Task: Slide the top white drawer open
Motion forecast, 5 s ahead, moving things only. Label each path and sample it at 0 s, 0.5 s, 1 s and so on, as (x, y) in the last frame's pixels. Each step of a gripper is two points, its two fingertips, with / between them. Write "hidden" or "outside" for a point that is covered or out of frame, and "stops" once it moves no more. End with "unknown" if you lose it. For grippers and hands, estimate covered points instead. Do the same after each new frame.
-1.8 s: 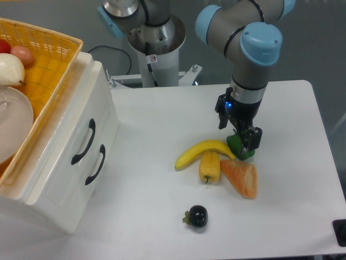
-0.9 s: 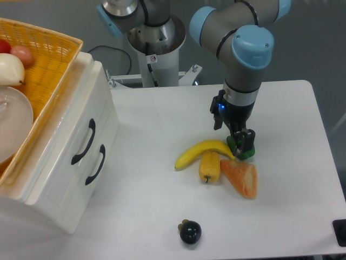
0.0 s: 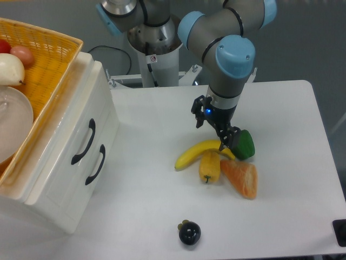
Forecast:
gripper: (220, 148)/(199, 127) (207, 150)/(181, 134) (188, 150)/(159, 138) (169, 152)/(139, 141) (153, 154)/(122, 143) (134, 157)/(104, 143) (129, 155)/(97, 143) (127, 157)/(95, 146) (125, 154)/(93, 145) (122, 151)/(90, 142) (120, 151)/(88, 141)

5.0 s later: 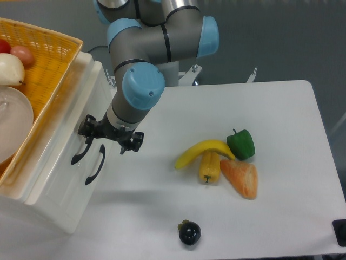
white drawer with black handle: (68, 140) (68, 140) (68, 140) (68, 140) (68, 140) (68, 140) (70, 140) (71, 141) (74, 143) (77, 143) (80, 144)
gripper: (120, 151)/(88, 141) (120, 151)/(88, 140) (119, 150)/(87, 140) (118, 151)/(86, 140) (119, 151)/(87, 141) (120, 152)/(88, 142) (121, 152)/(90, 142) (124, 154)/(93, 144) (129, 157)/(97, 147) (135, 158)/(104, 148) (139, 162)/(107, 152)

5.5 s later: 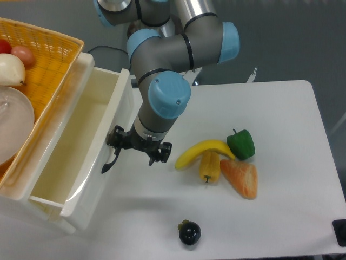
white drawer with black handle: (83, 145) (86, 146) (89, 147) (91, 147) (93, 148) (95, 149) (97, 149) stops
gripper: (148, 162)/(116, 152) (156, 163)/(124, 153) (162, 166)/(130, 156) (165, 167)/(133, 156) (170, 168)/(139, 158) (176, 170)/(144, 159) (181, 170)/(149, 160) (183, 170)/(151, 160) (182, 169)/(151, 160) (180, 170)/(149, 161) (179, 170)/(148, 160)

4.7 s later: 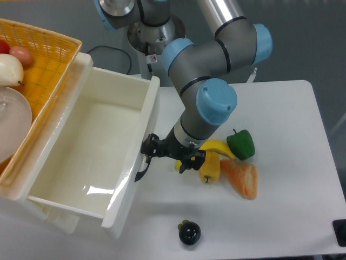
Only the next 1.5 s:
gripper: (180, 170)/(149, 161) (182, 169)/(151, 160) (183, 167)/(153, 158) (191, 167)/(160, 158)

